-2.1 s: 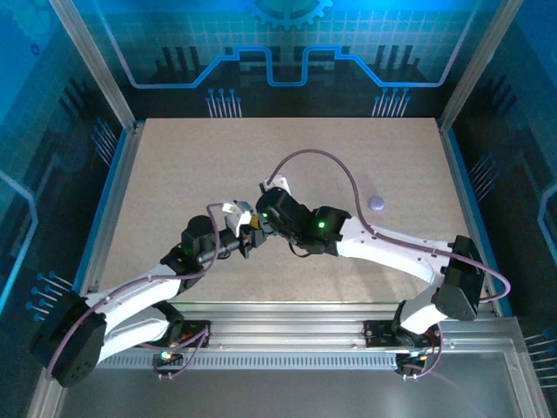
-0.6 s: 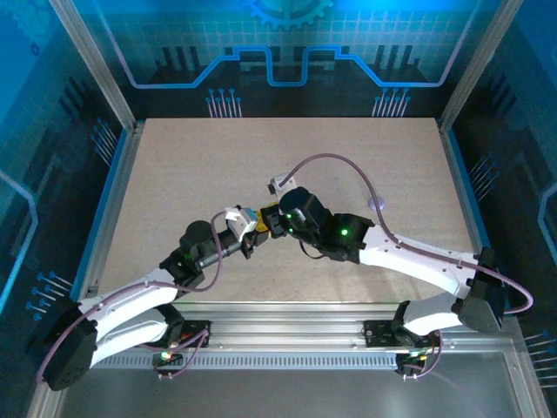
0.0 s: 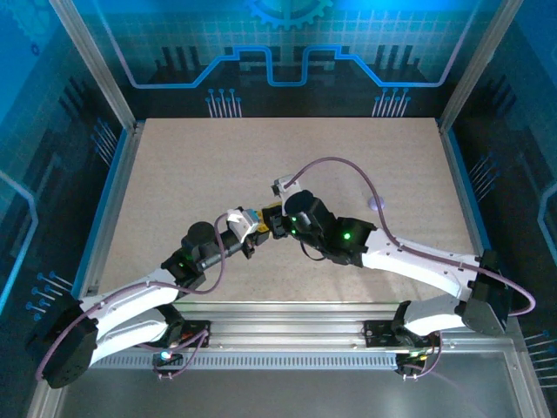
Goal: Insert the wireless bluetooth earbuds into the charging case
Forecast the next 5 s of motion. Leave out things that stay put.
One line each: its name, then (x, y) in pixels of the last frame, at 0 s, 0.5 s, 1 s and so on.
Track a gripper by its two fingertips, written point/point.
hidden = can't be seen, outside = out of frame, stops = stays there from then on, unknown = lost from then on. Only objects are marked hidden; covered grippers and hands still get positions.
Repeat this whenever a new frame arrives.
robot's left gripper: (269, 217)/(273, 222) (270, 216)/(274, 222) (271, 216)/(274, 221) (269, 213)/(273, 218) (268, 211)/(272, 216) (268, 211)/(272, 216) (267, 211)/(272, 216) (267, 212)/(271, 217) (266, 211)/(270, 216) (261, 210)/(266, 215) (256, 216)/(261, 219)
robot's right gripper: (267, 209)/(271, 207) (270, 207)/(275, 205) (276, 206)/(280, 204) (275, 201)/(280, 200) (272, 201)/(277, 200) (271, 202)/(276, 200) (271, 203)/(276, 202) (270, 205)/(274, 204) (270, 205)/(274, 204) (277, 201)/(282, 200) (302, 206)/(306, 205)

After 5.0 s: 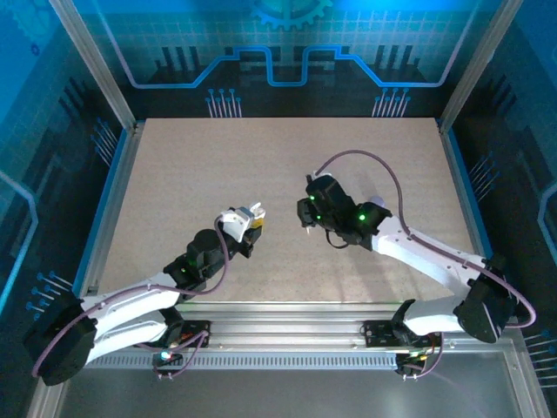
white charging case: (257, 212) (257, 214) (258, 213) (258, 214) (259, 212) (259, 212) (260, 213) (262, 214) (264, 215) (278, 219) (296, 223)
white earbud: hidden (329, 239) (336, 250) (336, 252) (336, 251) (335, 251) (336, 251) (337, 250) (337, 250) (331, 240) (322, 228)
robot's left gripper: (255, 216)/(260, 219) (255, 219)/(260, 222) (256, 217)/(261, 220) (256, 217)/(261, 221) (257, 216)/(262, 219) (256, 216)/(261, 218) (256, 215)/(261, 218) (257, 214)/(262, 217) (260, 217)/(265, 220) (276, 225)/(281, 229) (293, 227)/(297, 231)
robot's right gripper: (303, 206)/(307, 206) (328, 232)/(333, 233) (333, 247)/(339, 247) (329, 239)/(342, 240) (332, 246)/(343, 250) (331, 248)/(340, 251) (331, 249)/(338, 251) (332, 249)/(338, 251) (336, 248)/(340, 250) (332, 238)/(337, 240) (324, 224)/(329, 226)

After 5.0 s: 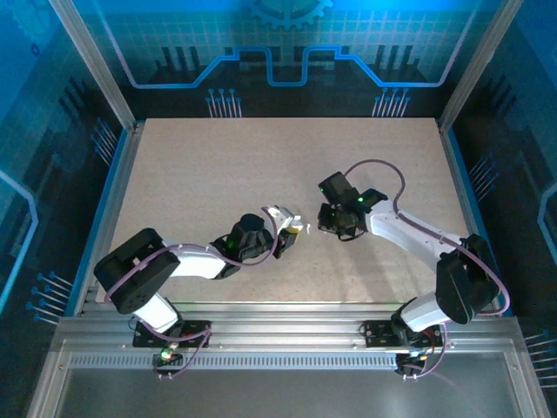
white charging case: (296, 223) (302, 222) (308, 221) (310, 219) (309, 218) (309, 217) (309, 216) stops
robot's left gripper: (293, 227)/(297, 231) (298, 226)/(302, 230) (307, 224)/(310, 229) (309, 220)/(312, 225) (308, 219)/(311, 224) (307, 218)/(311, 223) stops
robot's right gripper: (325, 225)/(329, 226) (317, 211)/(322, 212) (314, 211)/(318, 211) (314, 212)/(319, 212) (312, 211)/(316, 211) (312, 213)/(316, 213) (312, 217)/(316, 217) (309, 217)/(314, 216) (307, 217)/(315, 217) (302, 215)/(315, 215) (305, 210)/(317, 209)

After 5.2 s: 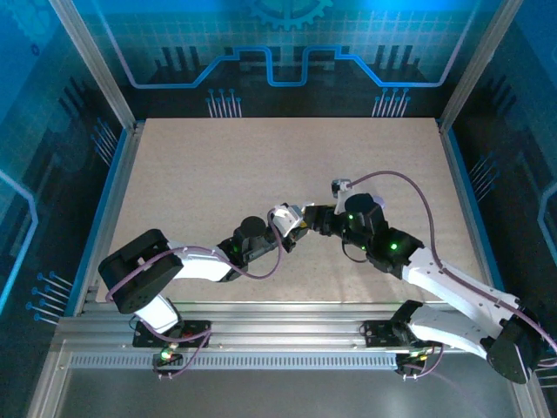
white charging case: (307, 212) (306, 209) (301, 210) (300, 215) (300, 216) (300, 216) (300, 216) (298, 216) (287, 216) (267, 215) (248, 214)
white earbud: hidden (309, 210) (305, 211) (304, 217) (303, 218) (303, 218) (302, 218) (300, 217) (290, 217) (270, 216) (251, 215)
robot's left gripper: (306, 214)/(310, 219) (306, 212)/(310, 216) (301, 213)/(303, 219) (300, 220)/(302, 226) (300, 220)/(302, 226) (300, 220)/(302, 226) (299, 220)/(302, 226) (299, 221)/(302, 227) (287, 219)/(290, 224) (265, 217)/(270, 222) (247, 219)/(252, 223)
robot's right gripper: (306, 208)/(318, 208) (317, 203)/(328, 200) (317, 233)/(325, 214) (314, 240)/(318, 219) (309, 237)/(313, 216) (304, 237)/(307, 219) (304, 236)/(305, 221) (300, 239)/(301, 225) (305, 231)/(309, 217) (300, 222)/(306, 212) (289, 207)/(299, 204)

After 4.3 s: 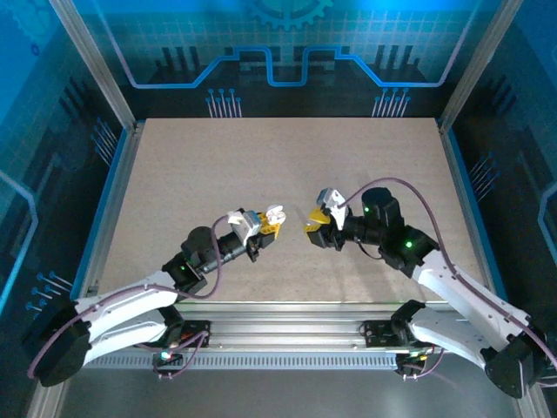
white charging case: (275, 215) (256, 214) (244, 216) (241, 218) (241, 218) (241, 218) (241, 218) (241, 218) (241, 218) (242, 219) (250, 225)
white earbud: (278, 216) (258, 215) (247, 217) (244, 218) (244, 219) (244, 219) (244, 219) (244, 219) (244, 219) (245, 220) (252, 225)
robot's left gripper: (274, 218)/(278, 223) (254, 217)/(259, 222) (242, 222)/(247, 226) (240, 222)/(245, 226) (240, 222)/(245, 226) (240, 222)/(245, 226) (240, 223)/(245, 227) (240, 223)/(245, 227) (240, 223)/(245, 227) (240, 223)/(245, 227) (247, 231)/(252, 234)
robot's right gripper: (304, 228)/(310, 217) (289, 209)/(298, 202) (295, 211)/(305, 210) (301, 217)/(312, 217) (301, 222)/(312, 220) (304, 224)/(314, 223) (304, 224)/(313, 223) (305, 226)/(313, 225) (305, 226)/(312, 225) (306, 226)/(311, 226) (303, 223)/(308, 223)

